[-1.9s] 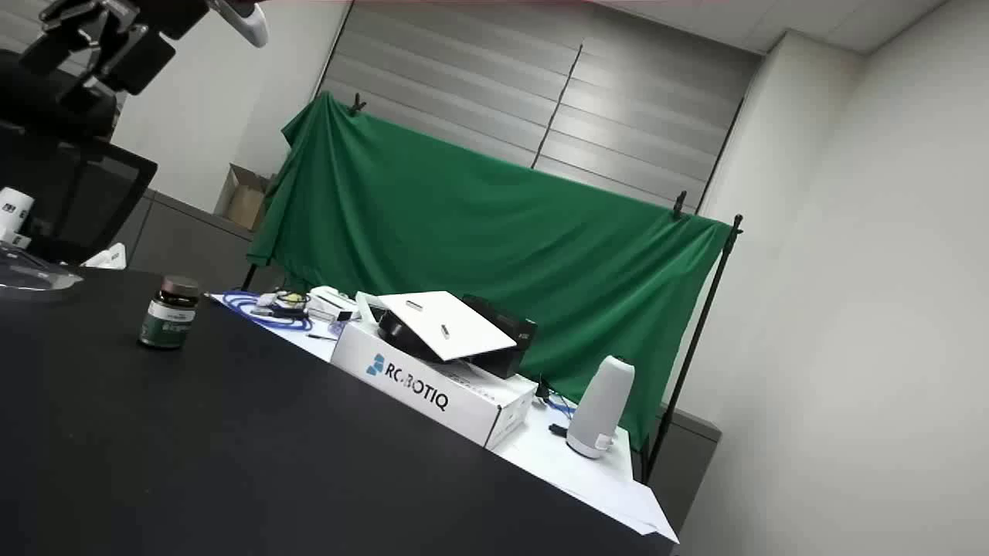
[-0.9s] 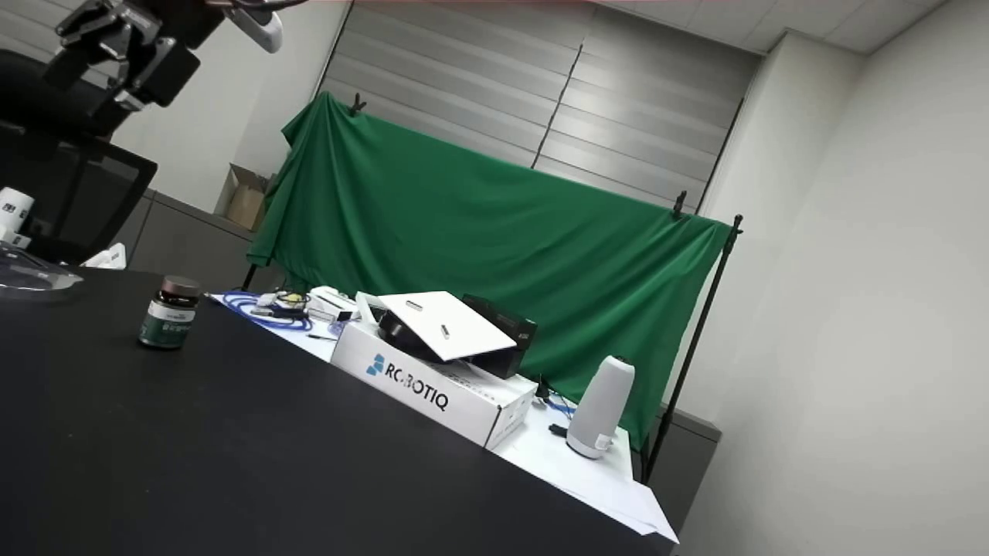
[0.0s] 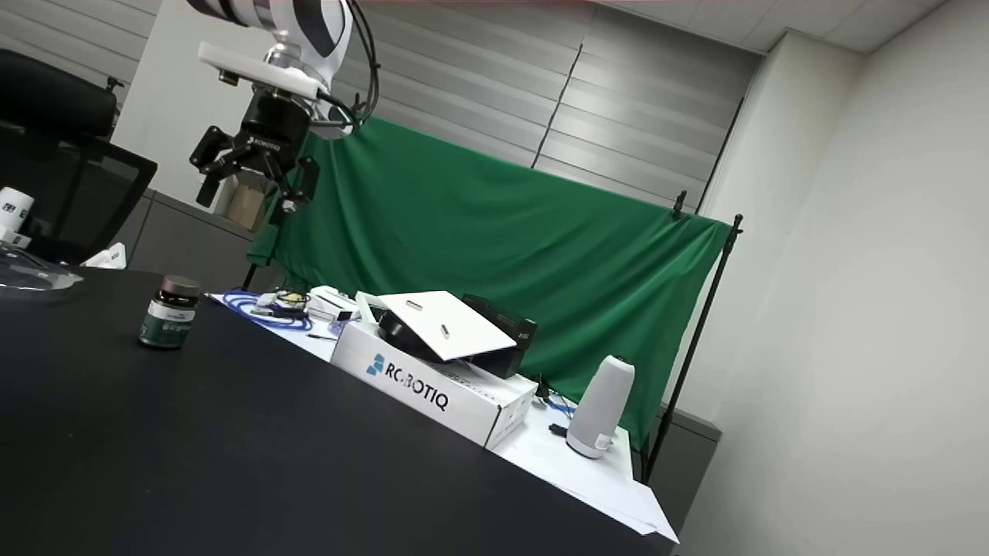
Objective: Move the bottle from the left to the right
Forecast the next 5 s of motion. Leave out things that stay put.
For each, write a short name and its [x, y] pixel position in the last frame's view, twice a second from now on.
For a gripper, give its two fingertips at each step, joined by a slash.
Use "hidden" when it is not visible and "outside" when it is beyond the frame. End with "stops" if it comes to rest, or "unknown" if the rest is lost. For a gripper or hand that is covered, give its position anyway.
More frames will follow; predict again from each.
gripper: [272, 227]/[206, 207] [240, 253]/[174, 234] [233, 259]/[168, 240] [236, 259]/[171, 241] [235, 260]/[175, 245] [230, 274]/[173, 262] [219, 285]/[162, 274] [215, 286]/[157, 273] [212, 292]/[155, 279] [200, 300]/[159, 291] [197, 299]/[160, 290]

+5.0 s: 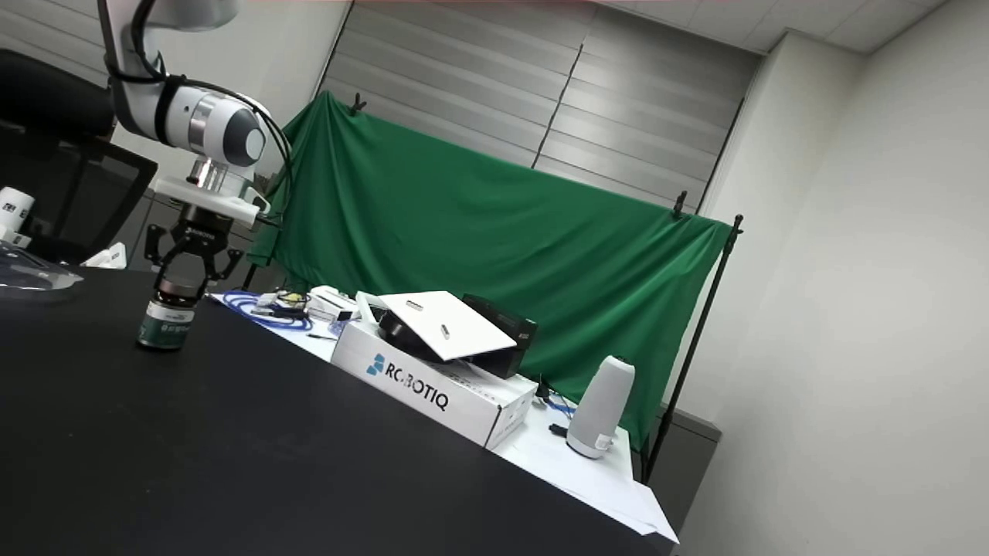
pill bottle with green label: [168, 314] [170, 321] [172, 329] [175, 335] [185, 334] [218, 338] [272, 363] [277, 371] [288, 372] [300, 372] [328, 380]
gripper: [197, 299]/[160, 290] [194, 298]/[156, 288] [191, 309]/[150, 301] [205, 316]/[161, 308] [218, 313]/[171, 303] [251, 316]/[206, 305] [302, 344]/[264, 330] [309, 353]/[275, 338] [309, 353]/[274, 337] [325, 354]/[296, 338] [348, 366]/[330, 345]

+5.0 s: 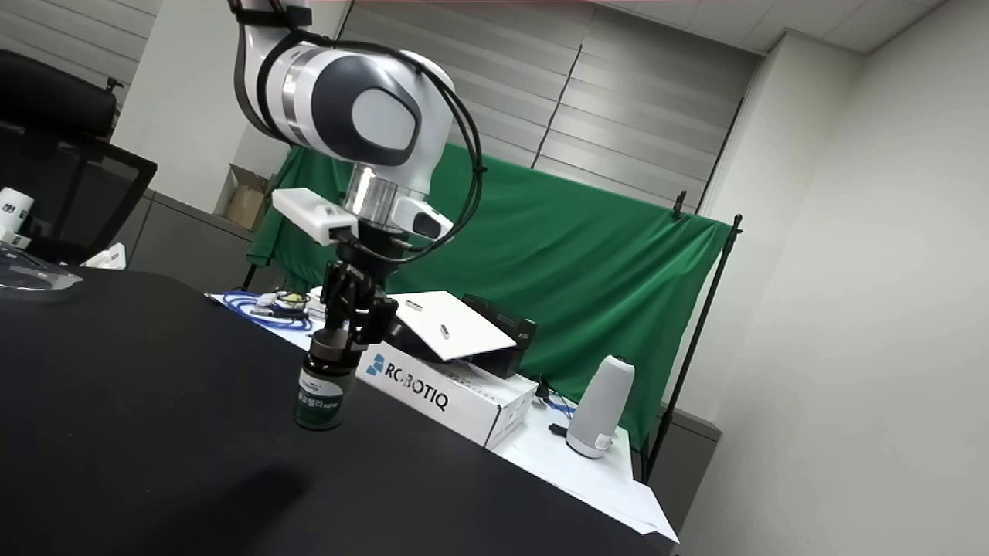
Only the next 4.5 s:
pill bottle with green label: [328, 380] [317, 380] [342, 385] [340, 394] [339, 398] [333, 413] [323, 436] [314, 460] stops
gripper: [348, 366]/[330, 345] [337, 366]/[320, 344] [358, 372]/[347, 350] [355, 384]/[355, 360] [351, 389]/[352, 365] [336, 397]/[337, 372] [349, 430]/[352, 405] [332, 448]/[336, 423] [332, 452]/[336, 427] [345, 435]/[349, 401]

